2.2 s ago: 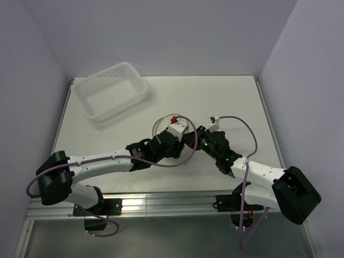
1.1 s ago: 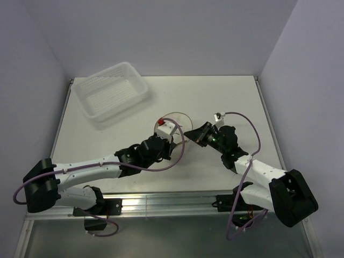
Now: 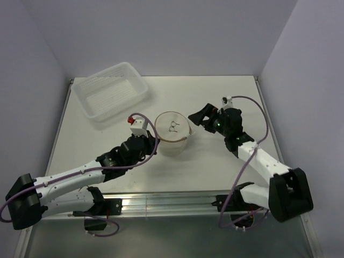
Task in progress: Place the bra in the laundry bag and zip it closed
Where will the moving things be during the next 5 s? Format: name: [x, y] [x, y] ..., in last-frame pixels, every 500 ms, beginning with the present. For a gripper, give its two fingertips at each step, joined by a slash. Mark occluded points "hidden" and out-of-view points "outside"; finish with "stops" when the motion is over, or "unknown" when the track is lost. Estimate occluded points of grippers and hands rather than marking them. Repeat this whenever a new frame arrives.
white mesh laundry bag: [173, 133] [175, 135] [174, 135] [173, 135] [172, 134] [171, 132] [178, 130] [187, 127] [182, 131] stops
robot's left gripper: [159, 139]/[159, 139] [173, 143]/[173, 143] [174, 144]/[174, 144] [174, 144]/[174, 144] [170, 146]/[170, 146] [157, 145]/[157, 145] [146, 138]/[147, 138] [149, 145]/[149, 145] [153, 136]/[162, 138] [160, 138]/[167, 140] [162, 139]/[166, 140]
robot's right gripper: [189, 117]/[200, 122] [180, 144]/[189, 148] [178, 141]/[183, 144] [176, 140]/[181, 143] [177, 139]/[177, 139] [182, 135]/[182, 135] [189, 133]/[189, 133] [192, 125]/[192, 125] [191, 132]/[191, 132] stops

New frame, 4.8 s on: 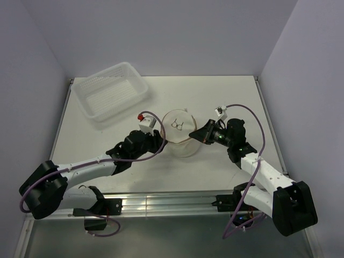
white mesh laundry bag: [181, 133] [181, 133] [181, 133] [182, 133] [171, 131] [167, 135] stops
robot's left gripper: [162, 139]/[167, 141] [163, 138]/[163, 138] [162, 137]/[166, 138] [164, 137]/[164, 137] [161, 141]/[161, 141] [168, 143]/[168, 143] [172, 143]/[172, 143] [172, 143]/[172, 143] [162, 145]/[162, 145] [152, 141]/[152, 141] [151, 141]/[151, 141]
robot's right gripper: [190, 134]/[190, 134] [190, 134]/[190, 134] [190, 134]/[190, 134] [190, 134]/[190, 134] [183, 116]/[193, 119] [184, 132]/[196, 134] [171, 141]/[177, 144] [175, 138]/[175, 138] [179, 134]/[179, 134] [184, 133]/[184, 133] [184, 130]/[184, 130]

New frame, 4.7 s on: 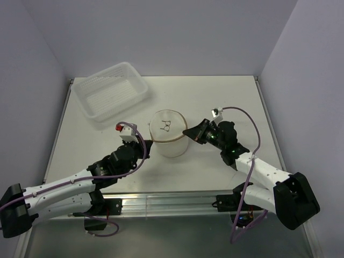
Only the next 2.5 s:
robot's left gripper: [151, 140]/[151, 140] [155, 141]/[155, 141] [168, 144]/[168, 144] [157, 143]/[157, 143] [151, 143]/[151, 143] [134, 136]/[151, 135]
robot's right gripper: [184, 131]/[184, 131] [180, 123]/[190, 127] [174, 139]/[180, 141] [183, 132]/[183, 132] [181, 133]/[181, 133] [179, 128]/[187, 132]

